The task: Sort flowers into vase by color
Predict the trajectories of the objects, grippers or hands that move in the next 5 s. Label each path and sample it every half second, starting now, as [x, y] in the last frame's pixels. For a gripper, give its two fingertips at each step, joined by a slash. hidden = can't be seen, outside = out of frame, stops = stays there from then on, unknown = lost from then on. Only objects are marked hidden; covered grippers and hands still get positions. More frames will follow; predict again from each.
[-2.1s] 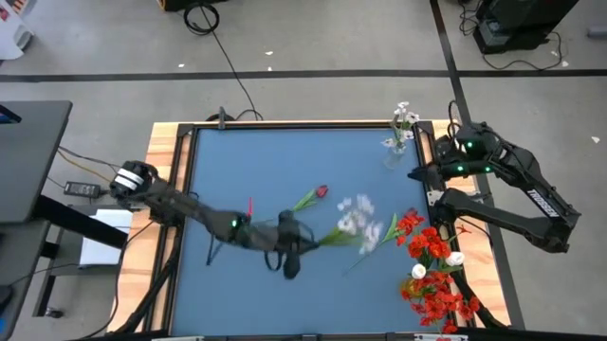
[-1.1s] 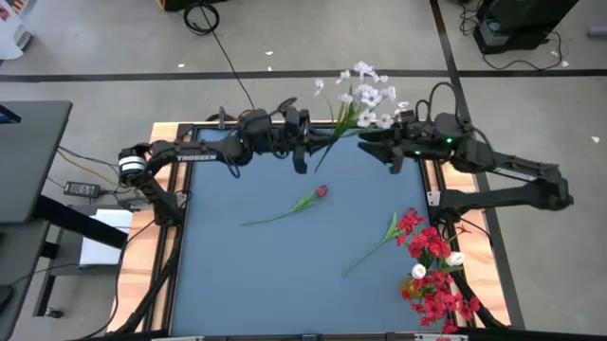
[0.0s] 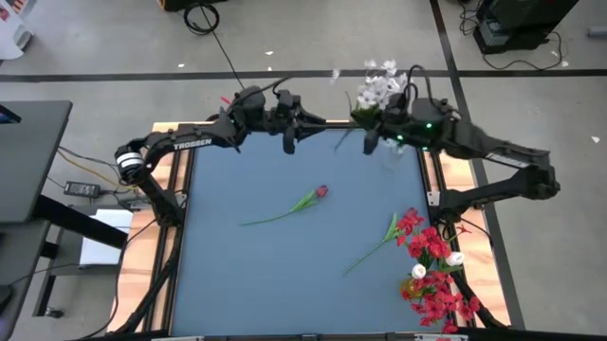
white flower bunch with green leaves: [370, 99] [412, 112] [429, 108] [439, 106] [425, 109] [418, 113] [417, 118] [414, 121] stops
robot's left gripper: [326, 122]/[325, 128] [316, 104]/[319, 112] [315, 105]/[319, 113] [314, 109]/[319, 117] [313, 112]/[318, 120] [311, 118]/[316, 125] [311, 118]/[316, 125] [311, 119]/[316, 127] [308, 144]/[311, 154] [296, 183]/[297, 194] [289, 201]/[292, 212]
robot's right gripper: [352, 114]/[353, 114] [407, 136]/[408, 135] [438, 113]/[439, 113] [423, 114]/[424, 114] [411, 121]/[418, 120] [416, 118]/[431, 117] [416, 121]/[421, 121] [404, 127]/[405, 126] [410, 118]/[424, 116] [421, 102]/[431, 102] [420, 100]/[427, 99]

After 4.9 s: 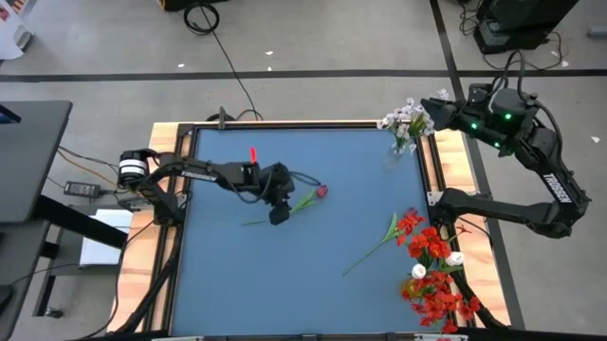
red tulip: [292, 207] [292, 207] [308, 185] [334, 149] [345, 133] [352, 122] [356, 122] [365, 121] [367, 122] [382, 137] [408, 128]
robot's left gripper: [289, 198]/[292, 209] [290, 207]/[293, 216] [292, 210]/[293, 211] [329, 170]/[329, 170] [345, 141]/[345, 142] [345, 137]/[345, 137] [346, 140]/[346, 141] [346, 149]/[346, 159] [343, 162]/[343, 163] [340, 161]/[341, 163] [335, 151]/[339, 158]
robot's right gripper: [420, 101]/[428, 101] [416, 105]/[422, 103] [412, 112]/[417, 110] [414, 119]/[415, 112] [387, 144]/[382, 133] [352, 141]/[349, 128] [345, 134]/[345, 133] [355, 129]/[355, 129] [361, 125]/[361, 125] [366, 146]/[367, 145] [405, 136]/[406, 135]

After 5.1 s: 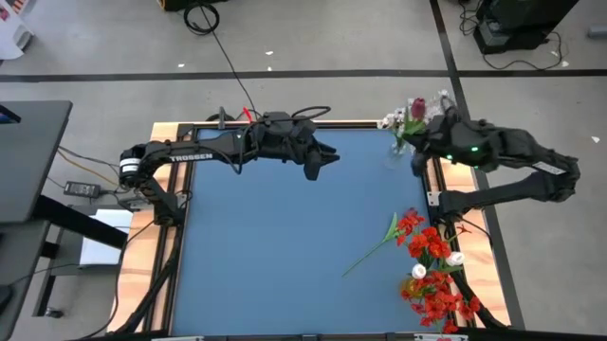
red tulip: [414, 125] [417, 121] [420, 117] [423, 114] [409, 120] [406, 123] [405, 124] [402, 133] [406, 128] stops
robot's left gripper: [335, 151]/[339, 157] [334, 152]/[337, 159] [331, 149]/[335, 156] [330, 146]/[334, 153] [330, 146]/[334, 153] [329, 146]/[334, 153] [329, 146]/[333, 153] [327, 148]/[331, 156] [324, 152]/[328, 159] [352, 200]/[354, 209] [364, 235]/[366, 244]
robot's right gripper: [403, 135]/[404, 135] [412, 122]/[413, 121] [410, 120]/[410, 120] [415, 117]/[416, 116] [404, 126]/[405, 125] [405, 127]/[407, 126] [402, 129]/[403, 128] [398, 137]/[401, 136] [402, 146]/[413, 140] [423, 134]/[431, 129] [424, 139]/[432, 133]

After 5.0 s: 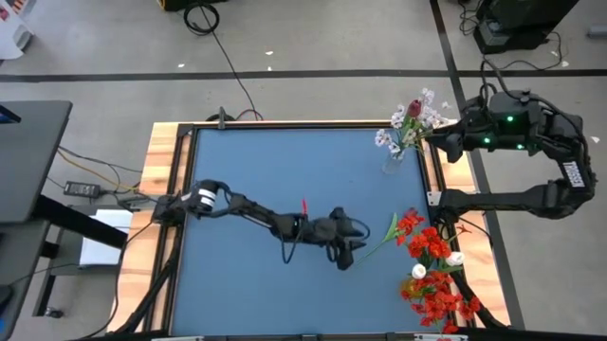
red tulip: [385, 238] [385, 238] [387, 246] [394, 221] [405, 172] [387, 168] [350, 194] [342, 199] [342, 199] [342, 195] [351, 187]
robot's left gripper: [364, 235]/[366, 244] [362, 257]/[364, 266] [353, 257]/[354, 259] [350, 223]/[350, 223] [351, 190]/[351, 190] [350, 130]/[350, 130] [342, 100]/[342, 100] [333, 167]/[333, 172] [330, 190]/[330, 197] [324, 190]/[325, 195] [330, 195]/[330, 195]
robot's right gripper: [424, 139]/[432, 133] [414, 140]/[422, 133] [418, 145]/[425, 138] [426, 143]/[431, 137] [432, 141]/[436, 136] [461, 115]/[460, 108] [433, 107]/[432, 99] [442, 102]/[442, 95] [437, 106]/[437, 101] [436, 109]/[435, 103] [434, 113]/[433, 108]

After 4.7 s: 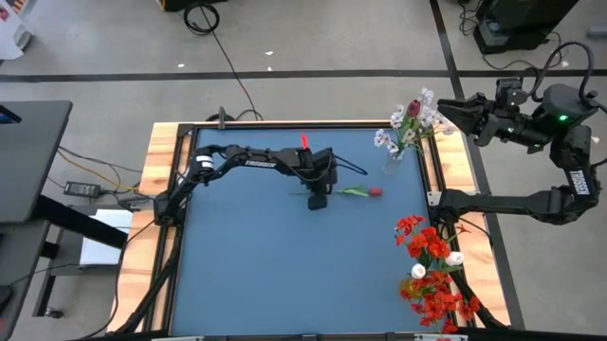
white flower bunch with green leaves: [415, 124] [415, 124] [415, 124] [415, 124] [415, 124] [415, 124] [415, 124] [415, 124] [414, 124] [399, 115] [389, 115]
red tulip: [406, 128] [406, 128] [406, 128] [406, 128] [406, 128] [406, 128] [406, 128] [406, 128] [406, 128] [383, 119] [371, 122]
red tulip: [342, 192] [356, 183] [369, 153] [379, 119] [388, 125] [397, 130] [426, 129] [465, 117] [438, 121] [430, 128] [428, 130]
small white flower sprig: [394, 141] [394, 141] [394, 141] [394, 141] [394, 141] [394, 141] [394, 141] [394, 141] [394, 141] [382, 132] [377, 135]
robot's left gripper: [324, 192]/[324, 193] [333, 195]/[333, 195] [352, 159]/[352, 159] [360, 138]/[360, 138] [360, 139]/[360, 139] [354, 150]/[354, 156] [345, 151]/[347, 160] stops
robot's right gripper: [436, 109]/[435, 103] [435, 116]/[433, 110] [422, 130]/[423, 122] [380, 133]/[379, 123] [365, 124]/[365, 120] [376, 140]/[376, 140] [417, 140]/[418, 140] [452, 120]/[453, 119] [426, 125]/[427, 125] [418, 132]/[418, 132] [416, 137]/[416, 136]

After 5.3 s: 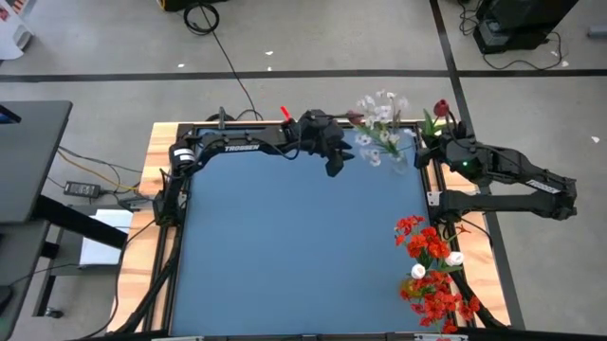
white flower bunch with green leaves: [387, 123] [396, 135] [418, 149] [412, 140] [409, 133] stops
red tulip: [374, 135] [387, 153] [424, 170] [414, 162] [411, 158] [411, 156] [413, 156] [417, 154] stops
small white flower sprig: [380, 149] [394, 162] [414, 154] [410, 145] [407, 138] stops
robot's left gripper: [350, 148]/[353, 157] [355, 140]/[358, 149] [357, 137]/[360, 145] [355, 138]/[359, 146] [353, 140]/[357, 148] [352, 137]/[355, 145] [352, 137]/[355, 144] [350, 135]/[354, 142] [349, 135]/[353, 143] [336, 119]/[340, 126] [323, 125]/[325, 130]
robot's right gripper: [422, 135]/[423, 135] [430, 139]/[431, 139] [437, 136]/[438, 136] [429, 130]/[430, 130] [426, 127]/[427, 127] [422, 129]/[423, 129] [419, 132]/[424, 132] [418, 128]/[429, 131] [436, 109]/[449, 113] [440, 94]/[448, 92] [404, 133]/[404, 133]

